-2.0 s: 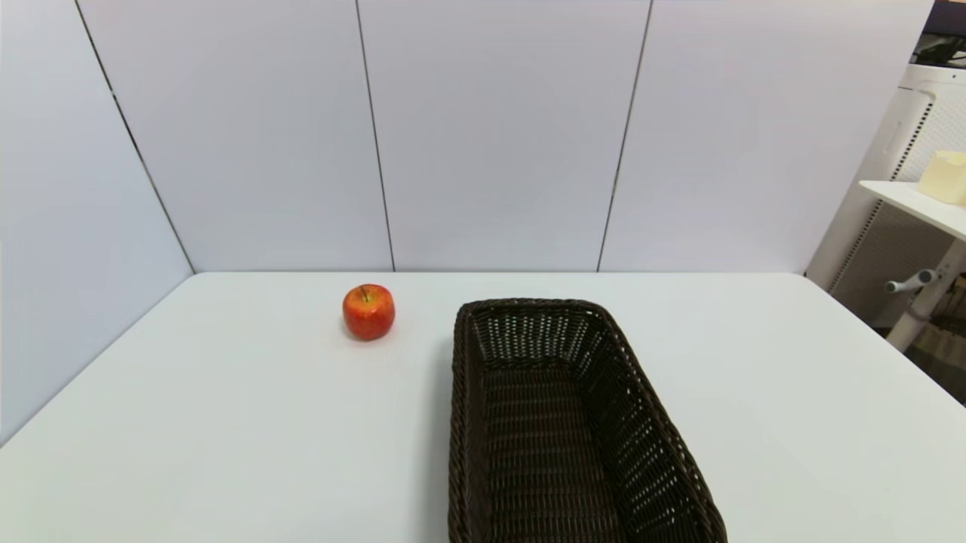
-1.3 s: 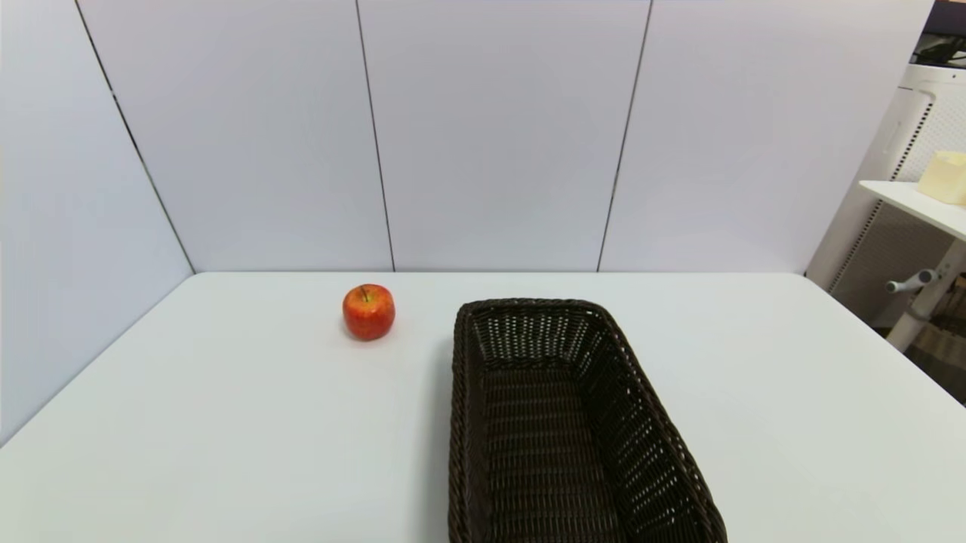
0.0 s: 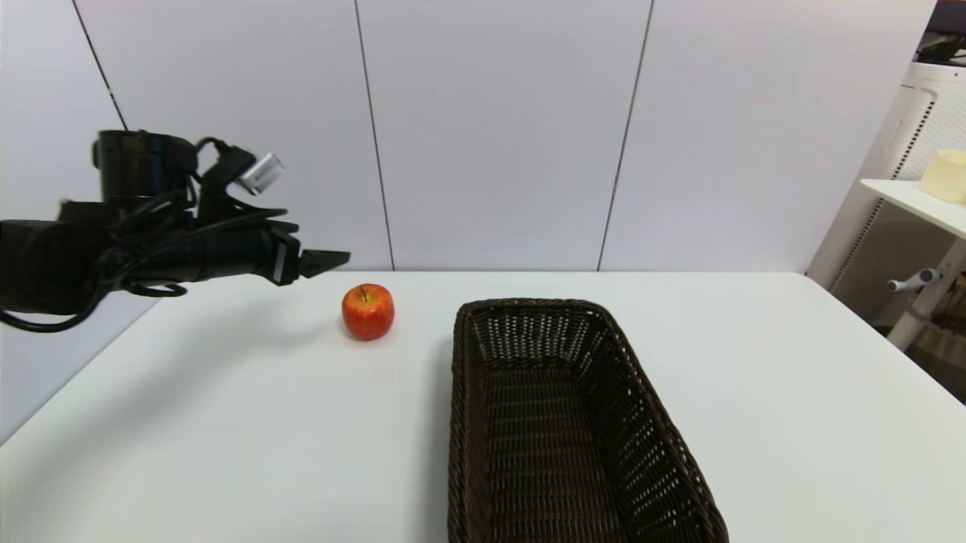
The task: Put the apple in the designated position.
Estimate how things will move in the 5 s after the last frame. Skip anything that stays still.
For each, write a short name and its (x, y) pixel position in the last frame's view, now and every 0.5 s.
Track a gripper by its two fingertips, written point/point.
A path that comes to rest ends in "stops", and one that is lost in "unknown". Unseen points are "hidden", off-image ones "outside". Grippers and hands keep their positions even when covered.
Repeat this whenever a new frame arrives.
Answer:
red apple: (368, 311) (364, 310) (361, 309) (360, 305) (381, 278) (464, 210) (603, 214) (713, 292) (750, 368) (756, 401) (746, 403)
robot's left gripper: (292, 232)/(344, 260) (343, 272)/(380, 300) (350, 290)/(386, 317) (356, 295)/(383, 315) (358, 267)/(384, 286) (440, 190)/(469, 211) (605, 190)/(649, 221) (701, 271)/(756, 318) (733, 343)/(786, 400) (736, 375)/(788, 434) (729, 376)/(780, 433)

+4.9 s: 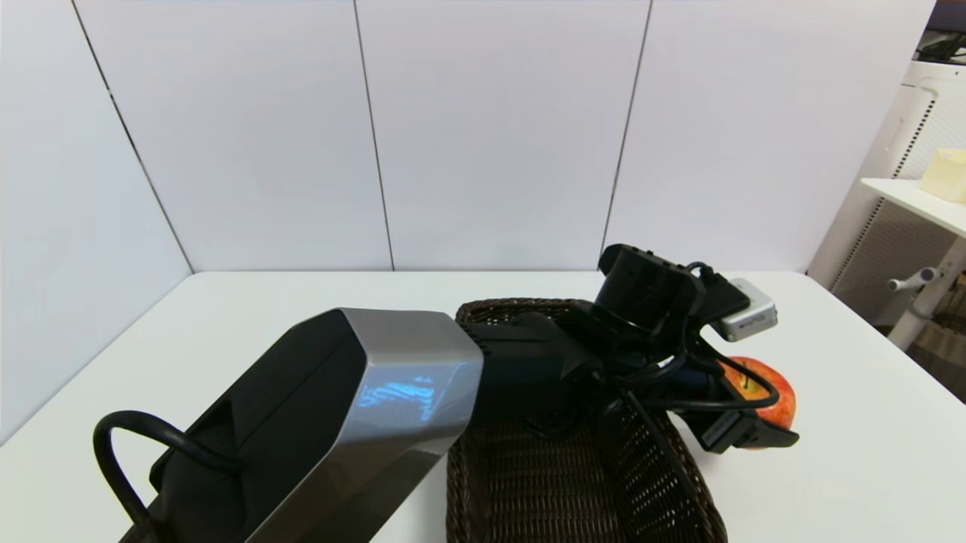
red apple: (749, 401) (727, 414) (820, 441) (833, 445) stops
robot's left gripper: (730, 376)/(781, 434) (708, 370)/(765, 436) (703, 345)/(767, 414) (649, 232)/(724, 288) (408, 179)/(469, 222) (154, 261)/(238, 311) outside/(103, 485) outside outside outside outside

